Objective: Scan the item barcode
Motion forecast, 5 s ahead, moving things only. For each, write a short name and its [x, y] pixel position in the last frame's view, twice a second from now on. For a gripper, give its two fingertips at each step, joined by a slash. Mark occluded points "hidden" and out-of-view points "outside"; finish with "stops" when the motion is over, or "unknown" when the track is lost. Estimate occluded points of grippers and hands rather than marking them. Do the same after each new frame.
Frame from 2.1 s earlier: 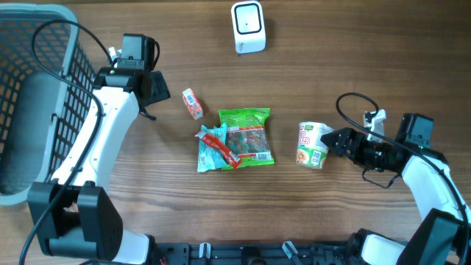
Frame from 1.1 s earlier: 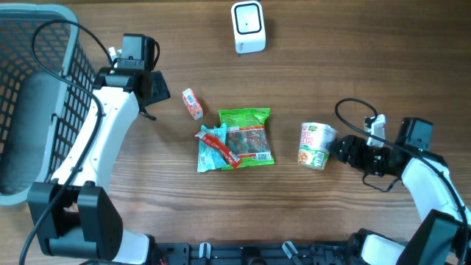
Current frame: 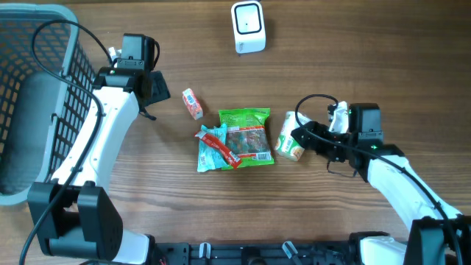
white and green noodle cup: [293, 136] [291, 133] [290, 130] [289, 125] [286, 117] [295, 101] [307, 61] [311, 26] hidden [267, 34] [320, 83]
right gripper: [291, 133]/[297, 144] [286, 127]/[293, 139] [283, 124]/[291, 136] [284, 121]/[290, 132] [285, 115]/[289, 124] [292, 99]/[296, 108] [301, 59]/[304, 70] [281, 19]/[278, 31] [250, 8]/[241, 19] [270, 27]/[269, 38] [319, 73]/[329, 81]

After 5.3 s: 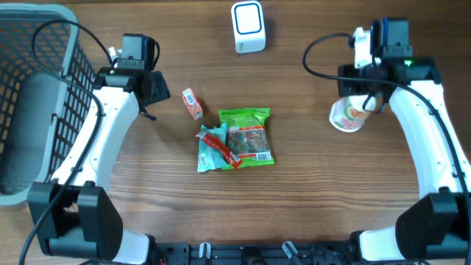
white and green noodle cup: [351, 112] [352, 112] [352, 111] [352, 110] [350, 109] [354, 112] [361, 103] [366, 97] [364, 98] [368, 108] [367, 100]
right gripper: [349, 100]/[364, 107] [354, 99]/[365, 108] [360, 99]/[366, 109] [363, 102]/[367, 111] [364, 95]/[367, 105] [366, 102]/[370, 113] [376, 89]/[380, 98] [384, 80]/[387, 88] [379, 87]/[383, 95] [379, 104]/[383, 114] [379, 96]/[382, 105]

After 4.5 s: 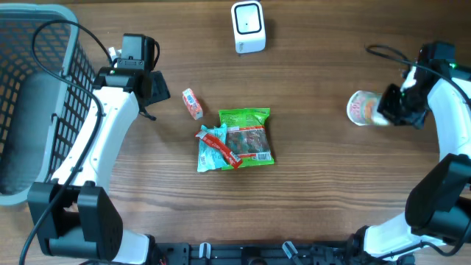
white and green noodle cup: [368, 108] [367, 100] [366, 96] [366, 97] [367, 94] [358, 74] [352, 64] [359, 75] [366, 87] stops
right gripper: [379, 104]/[383, 114] [379, 96]/[382, 105] [371, 84]/[380, 90] [361, 77]/[379, 80] [363, 82]/[383, 87] [357, 64]/[368, 75] [346, 55]/[350, 71] [338, 66]/[341, 83] [331, 77]/[332, 96] [255, 108]/[259, 126] [214, 145]/[223, 141]

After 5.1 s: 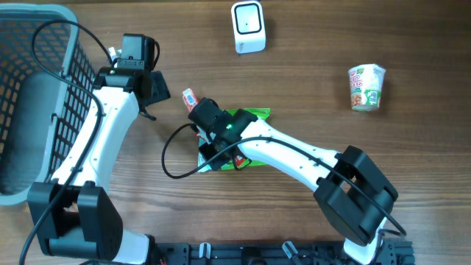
red stick sachet: [220, 148] [220, 147] [220, 149] [237, 144] [280, 128] [284, 129] [284, 128] [315, 135] [326, 142] [322, 133] [323, 132]
right gripper: [208, 152]/[219, 143] [209, 151]/[220, 141] [212, 151]/[221, 143] [232, 146]/[238, 142] [278, 130]/[283, 130] [282, 127]/[287, 127] [280, 126]/[286, 126] [305, 134]/[313, 132] [304, 136]/[315, 131] [298, 124]/[309, 122] [324, 119]/[333, 126]

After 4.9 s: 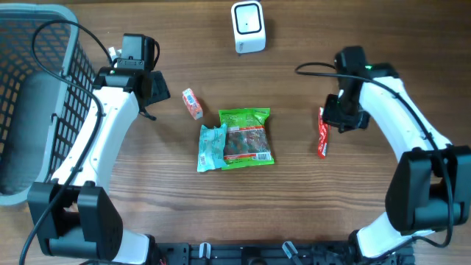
red stick sachet: [323, 132] [322, 132] [322, 132] [321, 132] [311, 128] [300, 124] [299, 121] [302, 126] [302, 127] [302, 129] [300, 133]
right gripper: [325, 118]/[334, 125] [321, 123]/[330, 129] [317, 128]/[326, 133] [313, 132]/[322, 137] [302, 131]/[308, 137] [291, 129]/[294, 136] [310, 88]/[313, 96] [311, 120]/[319, 128] [308, 129]/[314, 137] [305, 138]/[309, 146] [305, 143]/[309, 151]

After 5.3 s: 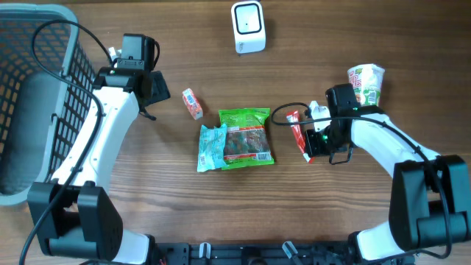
red stick sachet: [300, 136] [292, 112] [306, 100] [331, 83] hidden hidden [330, 105] [325, 111] [319, 118] stops
right gripper: [305, 146]/[309, 153] [298, 130]/[301, 135] [310, 118]/[313, 123] [307, 67]/[311, 72] [269, 19]/[273, 20] [268, 47]/[273, 47] [304, 94]/[310, 95] [341, 95]/[344, 101] [358, 71]/[358, 85] [353, 74]/[352, 89] [352, 82]/[352, 96]

